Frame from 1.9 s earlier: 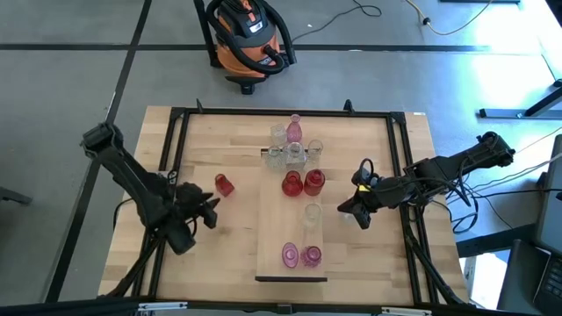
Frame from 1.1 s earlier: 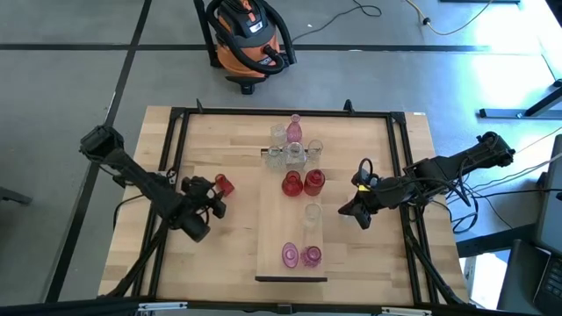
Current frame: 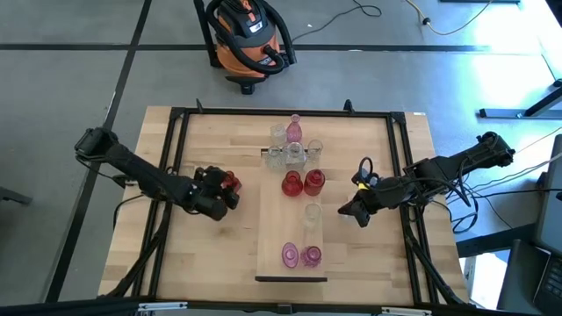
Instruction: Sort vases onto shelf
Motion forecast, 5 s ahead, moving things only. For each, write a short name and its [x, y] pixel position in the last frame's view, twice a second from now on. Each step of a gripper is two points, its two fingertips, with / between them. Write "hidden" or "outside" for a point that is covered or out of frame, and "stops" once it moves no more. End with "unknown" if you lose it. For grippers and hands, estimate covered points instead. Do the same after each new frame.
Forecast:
small red glass vase: [232, 183] [245, 180] [263, 187] [269, 189] stops
robot's left gripper: [228, 176]/[237, 182] [240, 166]/[245, 176] [270, 179]/[272, 192] [273, 184]/[275, 196] [271, 177]/[275, 190] [272, 177]/[277, 191] [267, 170]/[273, 186] [256, 169]/[262, 184] [230, 161]/[239, 174] [234, 115]/[240, 123] [251, 108]/[253, 114]
robot's right gripper: [338, 211]/[338, 211] [338, 210]/[338, 210] [338, 210]/[338, 210] [339, 211]/[339, 211] [339, 212]/[339, 212] [339, 212]/[339, 212] [339, 212]/[339, 212] [337, 205]/[337, 205] [353, 206]/[361, 198] [345, 194]/[353, 189] [335, 186]/[342, 183]

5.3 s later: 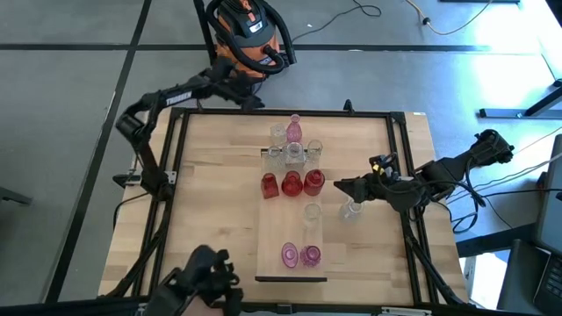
ribbed pink teardrop vase: [294, 130] [294, 130] [294, 130] [294, 130] [294, 130] [294, 130] [294, 130] [295, 129] [295, 128] [296, 124] [303, 108]
robot's left gripper: [262, 102]/[265, 107] [265, 103]/[268, 109] [257, 120]/[259, 123] [267, 111]/[270, 110] [268, 103]/[274, 100] stops
robot's right gripper: [335, 183]/[342, 181] [334, 161]/[341, 160] [341, 120]/[353, 118] [328, 103]/[334, 104] [310, 103]/[318, 103] [295, 112]/[304, 112] [293, 118]/[297, 118] [293, 121]/[295, 121] [298, 117]/[299, 117] [297, 116]/[297, 116] [305, 105]/[305, 105]

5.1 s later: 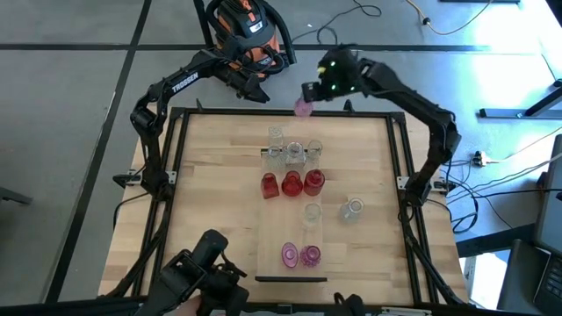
ribbed pink teardrop vase: [304, 105] [308, 103] [306, 121] [299, 152] [294, 179] [292, 194] [288, 205] [285, 208] [280, 214] [274, 220] [275, 221]
robot's left gripper: [266, 102]/[269, 100] [266, 102]/[269, 100] [266, 102]/[269, 100] [265, 103]/[269, 101] [251, 112]/[256, 112] [237, 114]/[244, 118] [242, 135]/[249, 141] [254, 157]/[262, 165] [246, 167]/[251, 176] [240, 167]/[244, 178] [236, 170]/[240, 182]
robot's right gripper: [307, 98]/[307, 98] [321, 84]/[321, 84] [321, 95]/[321, 95] [312, 129]/[312, 129] [313, 161]/[313, 161] [305, 176]/[305, 176] [299, 192]/[299, 192] [292, 199]/[292, 199] [283, 204]/[283, 204] [276, 209]/[276, 209] [272, 212]/[273, 206]

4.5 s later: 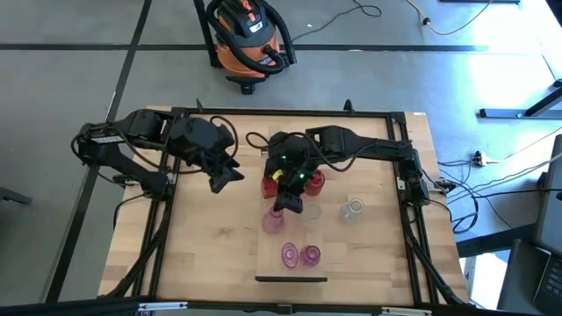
ribbed pink teardrop vase: [274, 220] [275, 221] [275, 221] [276, 221] [276, 221] [276, 221] [276, 225] [277, 232] [276, 238] stops
robot's left gripper: [240, 167]/[244, 178] [236, 170]/[240, 182] [236, 200]/[237, 213] [257, 206]/[257, 207] [269, 210]/[269, 210] [274, 203]/[274, 203] [277, 207]/[277, 207] [276, 219]/[276, 219] [277, 216]/[277, 216] [277, 218]/[277, 218] [273, 230]/[273, 230]
robot's right gripper: [276, 209]/[276, 209] [272, 212]/[273, 206] [276, 186]/[278, 180] [303, 161]/[307, 155] [308, 164]/[313, 158] [311, 163]/[316, 157] stops

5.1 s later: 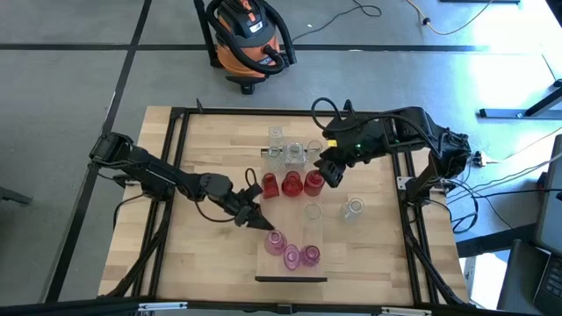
ribbed pink teardrop vase: [276, 242] [276, 251] stops
robot's left gripper: [273, 229]/[273, 229] [274, 235]/[274, 235] [271, 241]/[271, 241] [268, 246]/[268, 246] [271, 238]/[271, 238] [249, 174]/[249, 174] [247, 134]/[247, 134] [249, 118]/[249, 118] [251, 94]/[251, 94] [244, 108]/[244, 108] [258, 120]/[258, 125]
robot's right gripper: [316, 163]/[320, 156] [317, 163]/[322, 157] [318, 163]/[323, 157] [319, 163]/[323, 156] [304, 157]/[309, 151] [368, 118]/[374, 112] [406, 118]/[407, 116] [417, 124]/[417, 124] stops

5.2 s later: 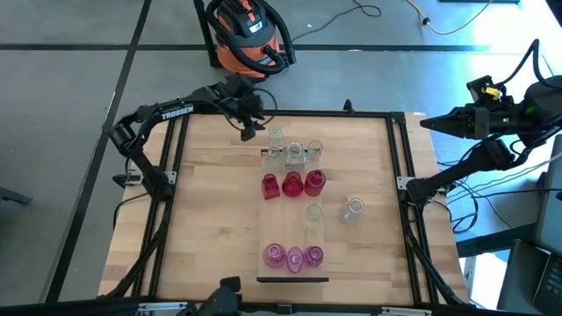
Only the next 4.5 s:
robot's left gripper: [264, 120]/[264, 128] [271, 121]/[273, 128] [276, 125]/[278, 127] [276, 132]/[276, 132] [282, 131]/[282, 131] [283, 131]/[283, 131] [283, 129]/[283, 129] [280, 124]/[280, 124] [278, 124]/[278, 124] [278, 131]/[278, 131]

